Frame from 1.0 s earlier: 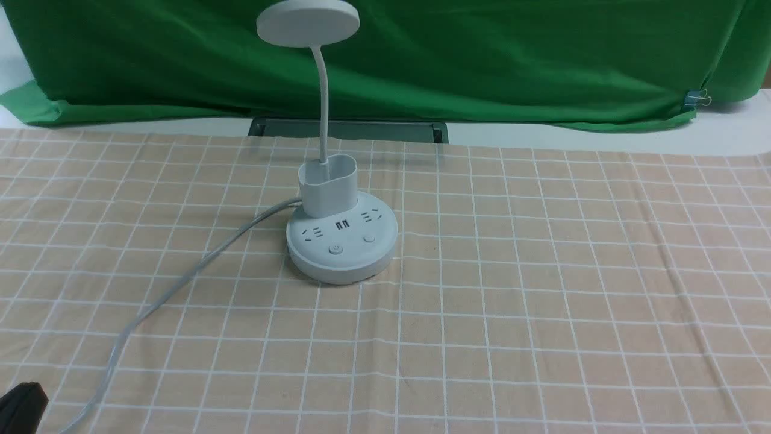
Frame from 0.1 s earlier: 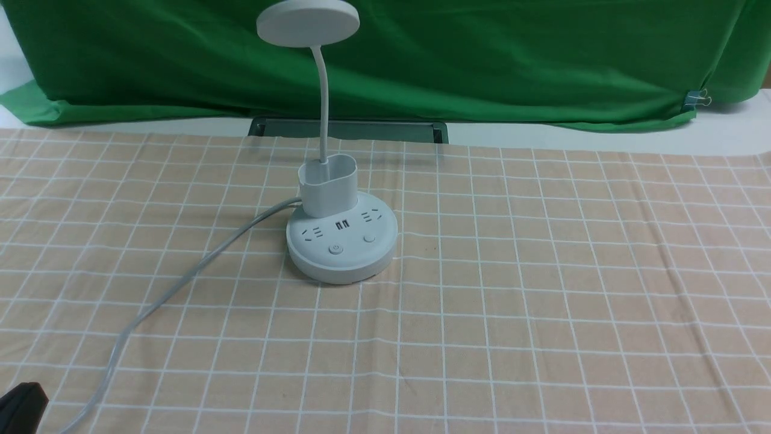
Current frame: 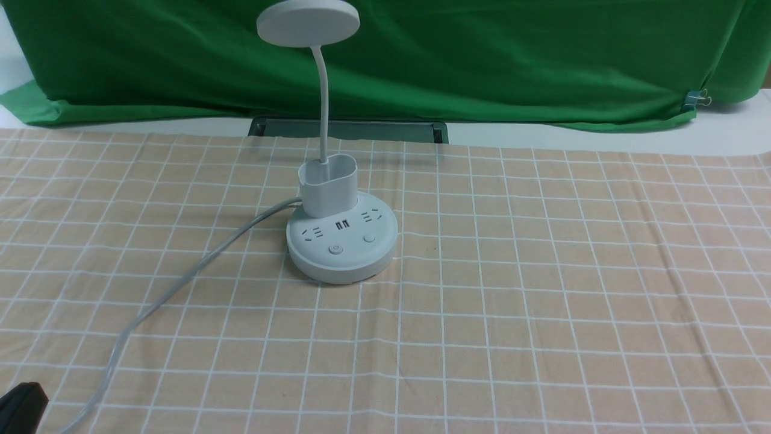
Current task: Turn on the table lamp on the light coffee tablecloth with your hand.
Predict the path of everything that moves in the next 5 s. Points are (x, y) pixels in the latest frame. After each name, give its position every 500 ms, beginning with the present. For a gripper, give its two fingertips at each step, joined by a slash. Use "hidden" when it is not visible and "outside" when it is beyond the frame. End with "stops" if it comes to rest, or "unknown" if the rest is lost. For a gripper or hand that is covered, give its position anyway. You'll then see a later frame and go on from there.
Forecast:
robot's left gripper: (34, 399)/(35, 399) (32, 394)/(33, 394) outside outside (176, 335)/(177, 335) (340, 254)/(340, 254) (377, 242)/(377, 242) (388, 233)/(388, 233) (387, 237)/(387, 237) (386, 239)/(386, 239) (387, 243)/(387, 243)

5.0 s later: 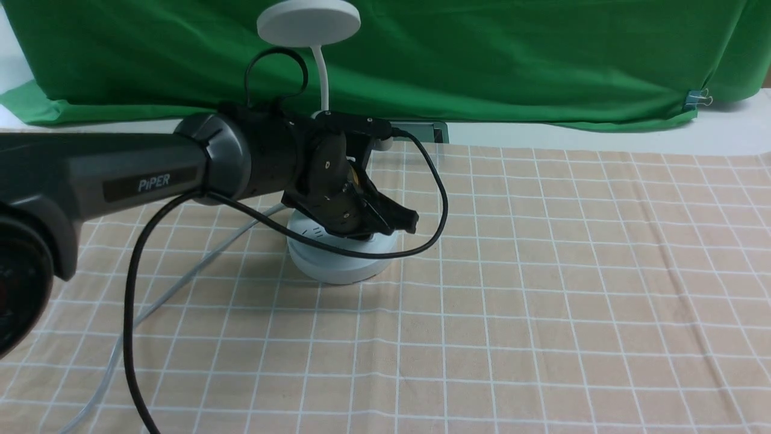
robot's left gripper: (387, 243)/(387, 243) (381, 244)/(382, 244) (357, 324)/(358, 324) (189, 169)/(190, 169) (179, 319)/(180, 319) (81, 311)/(82, 311) (31, 395)/(32, 395) (33, 401)/(34, 401) stops

